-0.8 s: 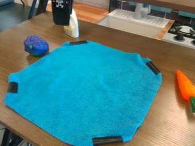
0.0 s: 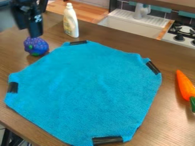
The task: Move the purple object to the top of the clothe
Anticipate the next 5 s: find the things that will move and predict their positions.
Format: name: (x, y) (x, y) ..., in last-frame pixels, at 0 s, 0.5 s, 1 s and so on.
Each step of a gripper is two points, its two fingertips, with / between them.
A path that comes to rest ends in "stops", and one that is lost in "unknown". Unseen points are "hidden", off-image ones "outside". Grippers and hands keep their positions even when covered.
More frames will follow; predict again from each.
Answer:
purple toy grapes: (36, 46) (36, 46) (36, 46) (36, 46) (36, 46) (36, 46) (35, 45) (33, 46) (30, 47) (28, 48) (28, 48)
black robot gripper: (22, 29)/(36, 37) (21, 31)/(37, 37) (19, 34)/(38, 38) (18, 36)/(39, 38) (20, 38)/(40, 39) (23, 42)/(42, 42) (23, 42)/(41, 41) (24, 37)/(41, 37) (26, 30)/(40, 30) (23, 26)/(38, 27) (16, 37)/(34, 40)

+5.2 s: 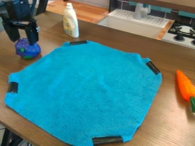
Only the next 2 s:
purple toy grapes: (28, 48) (30, 47) (31, 45) (37, 32) (58, 33)
black robot gripper: (15, 41)/(33, 45) (19, 42)/(37, 46) (20, 41)/(39, 43) (25, 28)/(45, 28) (46, 29)/(65, 30)

